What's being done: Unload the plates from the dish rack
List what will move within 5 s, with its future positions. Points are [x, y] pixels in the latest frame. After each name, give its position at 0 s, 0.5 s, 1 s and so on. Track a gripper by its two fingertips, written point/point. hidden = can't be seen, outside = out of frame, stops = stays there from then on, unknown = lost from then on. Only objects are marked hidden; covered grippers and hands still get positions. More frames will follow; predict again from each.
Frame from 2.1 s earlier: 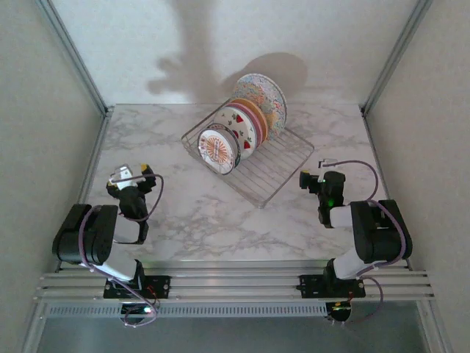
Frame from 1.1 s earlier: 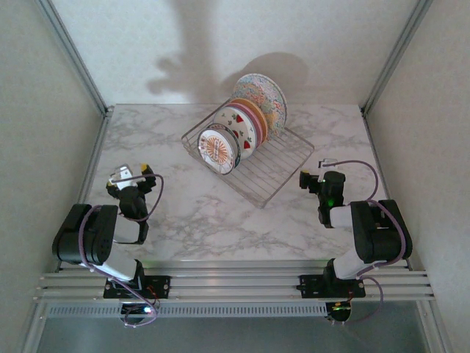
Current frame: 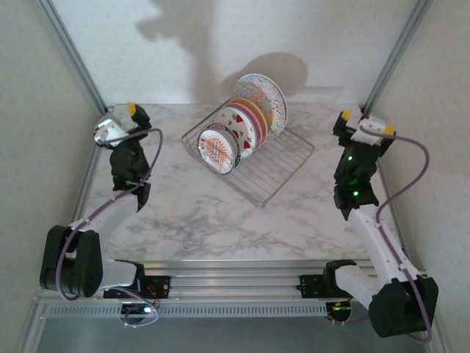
robot's left gripper: [103, 120]/[129, 104] [118, 82]/[132, 59] [163, 117]/[183, 100] [168, 131]/[189, 117] [168, 131]/[189, 117] [168, 131]/[189, 118] [169, 130]/[189, 117] [168, 128]/[189, 115] stops
robot's right gripper: [352, 112]/[384, 125] [363, 88]/[390, 107] [309, 112]/[329, 116] [291, 124]/[301, 120] [288, 119]/[295, 117] [287, 120]/[293, 118] [285, 117]/[290, 116] [282, 114]/[286, 112] [278, 112]/[281, 112] [279, 110]/[280, 110] [284, 106]/[285, 106]

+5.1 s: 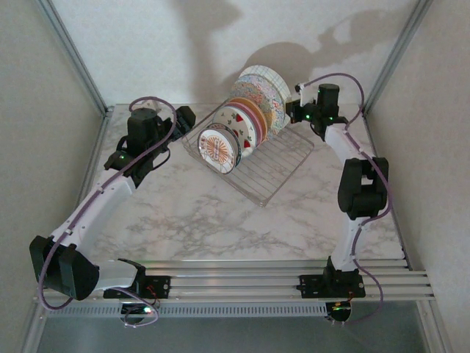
white plaid plate: [265, 99] [275, 88] [297, 76] [310, 72] [306, 65] [296, 70] [289, 75] [258, 76] [187, 89] [149, 118] [153, 125]
robot's left gripper: [169, 126]/[189, 112] [174, 121]/[193, 107] [196, 122]/[214, 110] [218, 113]/[233, 101] [249, 103]/[257, 91] [259, 99]/[262, 90] [262, 93]/[262, 92] [241, 95]/[241, 94] [162, 112]/[162, 112] [141, 136]/[140, 135] [146, 140]/[146, 139]
robot's right gripper: [286, 105]/[286, 104] [296, 97]/[297, 97] [316, 89]/[318, 89] [328, 88]/[330, 88] [325, 87]/[325, 88] [314, 90]/[315, 91] [311, 93]/[311, 94] [302, 91]/[309, 99] [252, 119]/[268, 112] [223, 141]/[239, 126] [222, 137]/[238, 121]

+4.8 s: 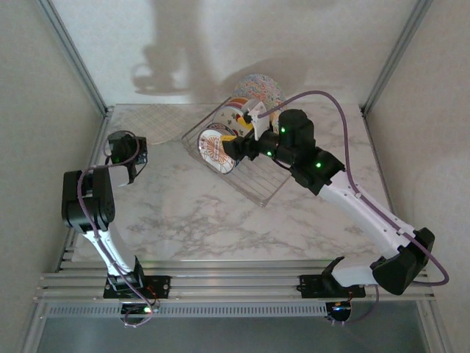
multicolored floral plate: [259, 107] [259, 107] [259, 107] [259, 107] [259, 107] [259, 107] [259, 107] [259, 106] [258, 106] [261, 100] [274, 81]
robot's left gripper: [144, 141]/[144, 140] [147, 141]/[147, 140] [148, 143]/[148, 141] [148, 148]/[148, 137] [147, 158]/[148, 140] [153, 157]/[155, 137] [183, 142]/[191, 126] [199, 126]/[211, 116] [201, 126]/[213, 117] [201, 126]/[213, 117] [210, 120]/[222, 111]
robot's right gripper: [222, 138]/[238, 122] [220, 138]/[236, 123] [220, 138]/[238, 122] [231, 129]/[252, 115] [293, 88]/[318, 83] [290, 105]/[305, 104] [277, 109]/[289, 110] [273, 110]/[280, 111] [274, 109]/[276, 109] [276, 105]/[277, 104] [298, 84]/[300, 83]

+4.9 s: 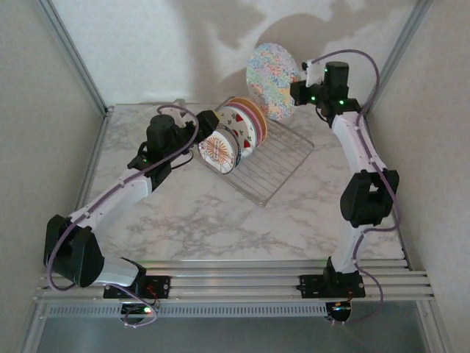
multicolored floral plate: [273, 82] [276, 79] [279, 77] [282, 74] [243, 70] [204, 65] [163, 100] [152, 122] [153, 125] stops
robot's left gripper: [205, 124]/[217, 115] [243, 106]/[252, 95] [259, 102]/[265, 89] [264, 95]/[265, 90] [258, 89]/[258, 88] [199, 80]/[199, 78] [153, 118]/[152, 116] [144, 134]/[144, 133] [148, 139]/[148, 137] [150, 139]/[150, 137] [149, 139]/[149, 130]
robot's right gripper: [291, 86]/[293, 86] [319, 75]/[321, 76] [309, 82]/[310, 83] [302, 88]/[302, 89] [297, 87]/[301, 96] [280, 93]/[291, 95] [243, 124]/[258, 114] [232, 131]/[248, 119] stops

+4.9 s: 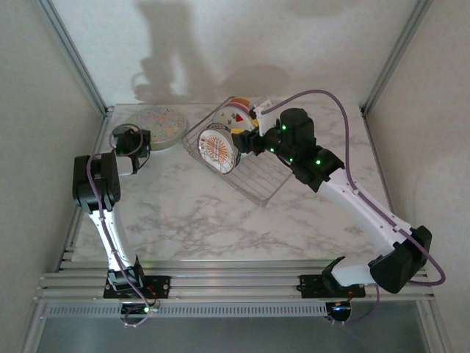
robot's left gripper: [150, 138]/[150, 133] [148, 143]/[148, 131] [146, 147]/[148, 133] [146, 150]/[147, 135] [146, 155]/[148, 139] [152, 142]/[155, 124] [190, 118]/[199, 105] [203, 122]/[213, 112] [206, 124]/[216, 114] [208, 122]/[219, 112] [209, 121]/[219, 112]
robot's right gripper: [233, 131]/[249, 119] [232, 132]/[249, 120] [233, 131]/[251, 119] [255, 119]/[275, 110] [269, 116]/[287, 111] [263, 114]/[277, 109] [262, 118]/[272, 114] [261, 118]/[270, 114] [260, 116]/[267, 113] [261, 115]/[263, 114] [262, 109]/[264, 108]

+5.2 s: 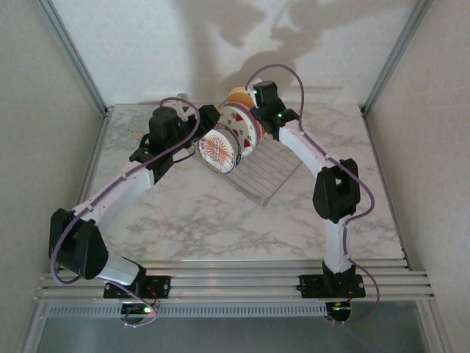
orange plate: [247, 113] [254, 101] [268, 96] [281, 90] [290, 90] [291, 94] [280, 93] [229, 101] [174, 130] [158, 166] [156, 173]
robot's left gripper: [209, 120]/[219, 111] [211, 119]/[221, 110] [226, 116]/[235, 108] [256, 113]/[266, 107] [268, 114]/[278, 110] [274, 110]/[274, 110] [264, 111]/[264, 111] [209, 114]/[209, 114] [155, 161]/[156, 161] [149, 193]/[149, 193] [149, 199]/[150, 198]
robot's right gripper: [265, 103]/[267, 102] [272, 93]/[274, 92] [286, 76]/[288, 75] [314, 79]/[316, 78] [320, 98]/[322, 98] [321, 102]/[323, 102] [304, 101]/[322, 103] [264, 103]/[287, 94] [232, 130]/[250, 109] [230, 138]/[247, 115] [229, 142]/[245, 119]

